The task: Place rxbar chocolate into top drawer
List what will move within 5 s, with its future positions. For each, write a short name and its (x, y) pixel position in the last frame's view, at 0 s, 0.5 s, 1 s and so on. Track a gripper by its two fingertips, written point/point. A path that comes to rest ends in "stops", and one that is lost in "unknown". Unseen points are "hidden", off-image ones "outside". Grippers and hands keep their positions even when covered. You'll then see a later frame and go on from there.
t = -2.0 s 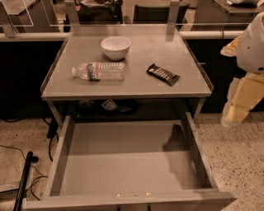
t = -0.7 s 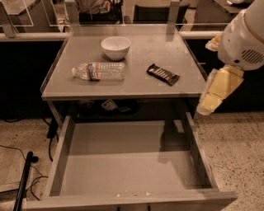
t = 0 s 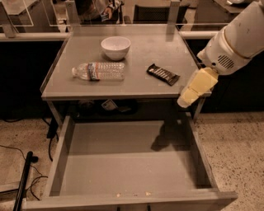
robot gripper: (182, 104)/(199, 56) (171, 97)/(189, 50) (167, 95)/(186, 47) (153, 88)/(171, 45) (146, 87)/(165, 50) (148, 85)/(167, 52) (150, 84)/(168, 53) (153, 84)/(171, 56) (154, 85)/(172, 58) (156, 82)/(168, 63) (157, 78)/(164, 67)

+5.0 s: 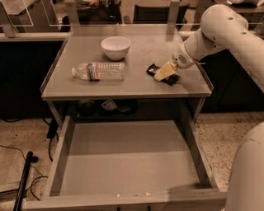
black chocolate rxbar: (163, 75) (164, 74) (164, 74) (166, 74) (173, 76) (180, 84) (181, 100) (179, 104) (172, 118) (163, 137) (156, 150)
robot gripper: (157, 78)/(164, 67) (158, 77)/(163, 70) (158, 77)/(163, 70) (161, 78)/(166, 70) (167, 80)/(172, 71) (174, 88)/(179, 78) (175, 105)/(179, 93) (173, 109)/(178, 97) (166, 123)/(171, 110) (158, 142)/(164, 128) (151, 155)/(156, 141)

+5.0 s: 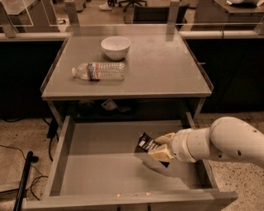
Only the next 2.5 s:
black chocolate rxbar: (156, 150) (149, 152) (146, 154) (146, 154) (147, 155) (147, 156)
robot gripper: (151, 155)/(156, 141) (145, 157)/(151, 144) (142, 158)/(148, 146) (142, 158)/(148, 146) (141, 160)/(150, 144) (140, 163)/(152, 142)

